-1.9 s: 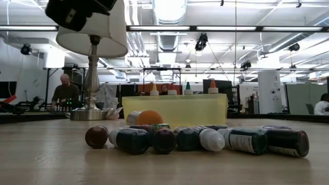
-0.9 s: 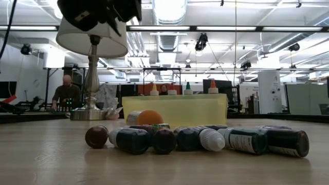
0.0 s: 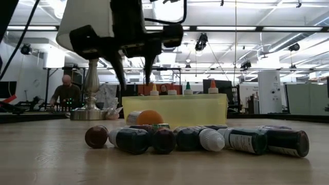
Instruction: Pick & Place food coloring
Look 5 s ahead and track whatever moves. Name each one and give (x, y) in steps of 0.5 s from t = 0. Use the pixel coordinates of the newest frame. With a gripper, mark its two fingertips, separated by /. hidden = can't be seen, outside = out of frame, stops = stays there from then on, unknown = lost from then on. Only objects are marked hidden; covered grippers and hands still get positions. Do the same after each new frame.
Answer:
yellow food coloring bottle: (144, 120) (144, 120) (144, 120) (144, 120) (144, 120) (144, 120) (147, 108) (162, 65) (155, 72) (149, 79) (146, 86)
small red bottle with white cap: (97, 136) (97, 136) (97, 136) (97, 136) (97, 136) (93, 136) (85, 136) stops
robot's left gripper: (129, 89)/(147, 86) (151, 89)/(169, 84) (140, 92)/(158, 88) (129, 105)/(147, 103) (126, 129)/(145, 128) (130, 129)/(143, 129) (140, 115)/(151, 114) (164, 58)/(171, 55) (155, 53)/(161, 52) (149, 68)/(155, 68) (144, 80)/(150, 79)

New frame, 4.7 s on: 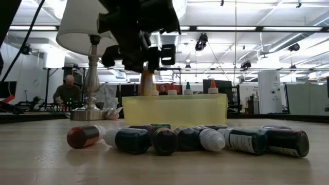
yellow food coloring bottle: (147, 82) (146, 88) (147, 93) (148, 93) (149, 93) (150, 93) (154, 94) (156, 95) (156, 97) (153, 101) (152, 104)
robot's left gripper: (146, 72)/(152, 71) (144, 82)/(150, 81) (145, 82)/(151, 82) (148, 81)/(153, 81) (147, 74)/(153, 73) (148, 80)/(154, 80) (151, 83)/(157, 83) (155, 83)/(161, 83) (155, 84)/(161, 84) (155, 84)/(162, 84) (157, 82)/(164, 82)

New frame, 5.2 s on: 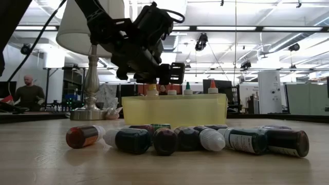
robot's left gripper: (157, 81)/(165, 81) (156, 81)/(163, 82) (159, 76)/(166, 77) (165, 70)/(172, 70) (174, 39)/(180, 36) (152, 39)/(154, 35) (147, 45)/(147, 40) (143, 67)/(140, 65) (157, 79)/(153, 78) (160, 95)/(154, 96) (162, 97)/(156, 97)

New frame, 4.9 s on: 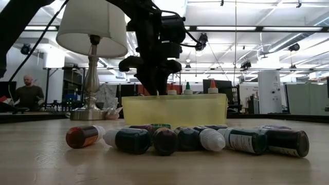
yellow food coloring bottle: hidden hidden hidden hidden hidden hidden hidden (168, 89) (157, 81) (145, 74) (130, 68)
robot's left gripper: (162, 97)/(156, 97) (168, 95)/(157, 97) (171, 99)/(159, 102) (169, 116)/(156, 118) (168, 117)/(157, 119) (166, 117)/(159, 119) (176, 106)/(170, 107) (180, 85)/(176, 85) (173, 80)/(169, 78) (159, 71)/(154, 68) (143, 64)/(138, 60)

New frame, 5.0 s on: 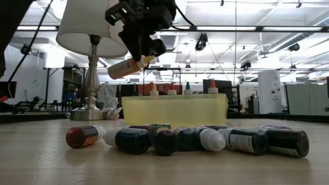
yellow food coloring bottle: (129, 67) (146, 71) (154, 80) (152, 80) (155, 85) (153, 87) (148, 88) (149, 92) (151, 100) (154, 102) (158, 101)
robot's left gripper: (143, 65)/(139, 61) (160, 59)/(158, 58) (163, 66)/(164, 65) (158, 66)/(159, 64) (160, 71)/(161, 70) (157, 76)/(159, 75) (151, 76)/(153, 74) (152, 82)/(154, 80) (154, 89)/(156, 87) (158, 91)/(159, 90) (164, 86)/(165, 85)

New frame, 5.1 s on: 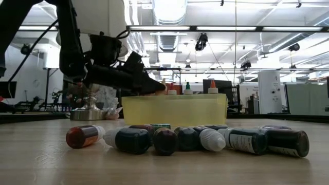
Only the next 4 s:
robot's left gripper: (164, 88)/(165, 87) (164, 91)/(165, 90) (164, 92)/(166, 90) (166, 91)/(168, 89) (166, 94)/(168, 92) stops

